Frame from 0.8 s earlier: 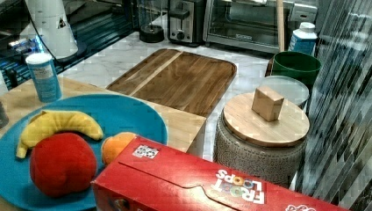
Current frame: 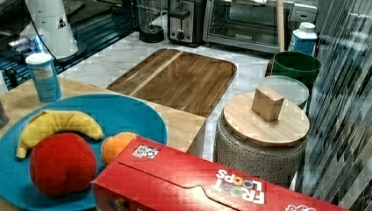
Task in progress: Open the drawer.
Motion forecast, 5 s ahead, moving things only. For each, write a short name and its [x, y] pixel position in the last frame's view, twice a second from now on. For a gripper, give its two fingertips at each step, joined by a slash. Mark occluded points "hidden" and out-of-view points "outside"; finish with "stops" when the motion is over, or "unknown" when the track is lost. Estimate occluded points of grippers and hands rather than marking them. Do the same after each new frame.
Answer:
wooden drawer with black handle: hidden hidden hidden hidden hidden hidden hidden hidden hidden [92, 144] [114, 123]
black robot gripper: outside outside [144, 54]/[165, 44] [147, 64]/[167, 53] [151, 81]/[170, 68] [142, 94]/[164, 82] [134, 107]/[157, 96] [137, 106]/[163, 95] [141, 105]/[168, 94] [144, 104]/[174, 93] [160, 91]/[185, 81]

